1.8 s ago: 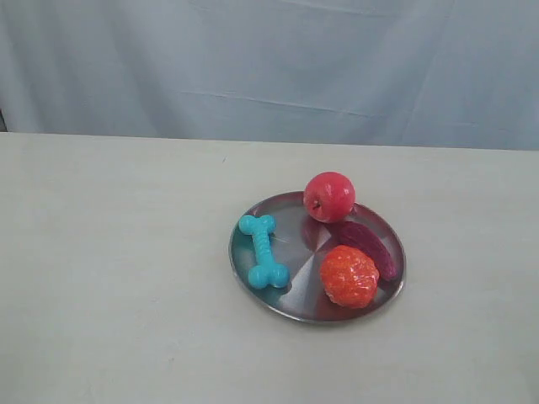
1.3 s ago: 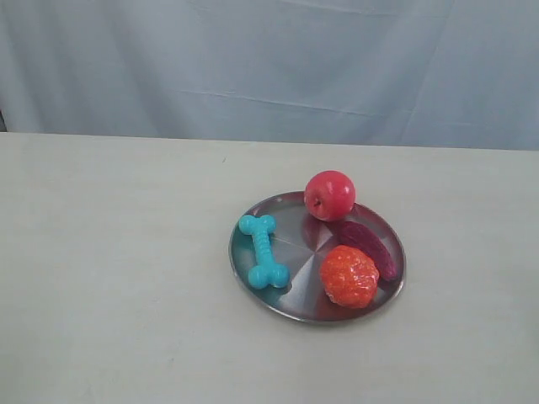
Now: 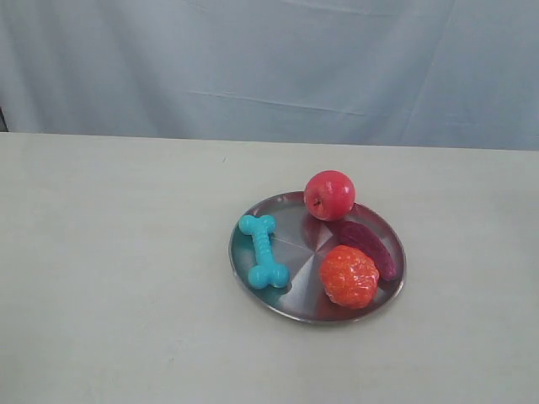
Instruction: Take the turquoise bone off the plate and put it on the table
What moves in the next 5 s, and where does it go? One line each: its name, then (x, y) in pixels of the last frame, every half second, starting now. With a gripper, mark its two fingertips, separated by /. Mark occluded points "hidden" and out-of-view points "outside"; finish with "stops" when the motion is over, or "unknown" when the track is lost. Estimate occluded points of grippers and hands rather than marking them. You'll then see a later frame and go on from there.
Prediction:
turquoise toy bone: (263, 252) (263, 252) (263, 252) (263, 252) (263, 252) (263, 252) (263, 252) (264, 252) (281, 245) (354, 210) (426, 174)
robot's right gripper: outside outside (418, 211)/(420, 210) (260, 206)/(288, 197) (240, 246)/(272, 234) (240, 253)/(271, 242) (246, 247)/(277, 236) (249, 254)/(276, 244) (252, 254)/(272, 246) (253, 205)/(274, 197) (362, 129)/(388, 120)

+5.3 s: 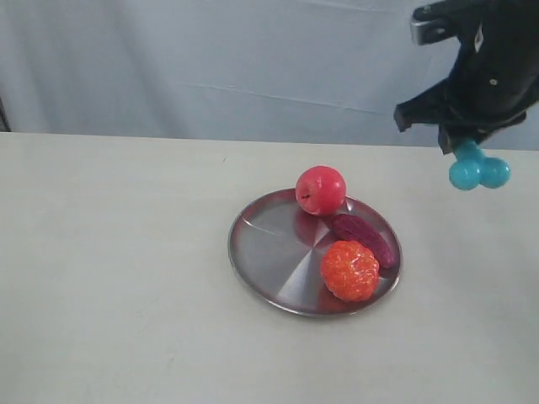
turquoise toy bone: (470, 153) (450, 235) (429, 260) (424, 261) stops
robot's right gripper: (442, 146)/(470, 139) (435, 233)/(459, 229) (409, 251)/(431, 249) (408, 256)/(430, 255) (404, 261)/(445, 257) (420, 228)/(460, 224) (534, 45)/(534, 45) outside outside outside outside

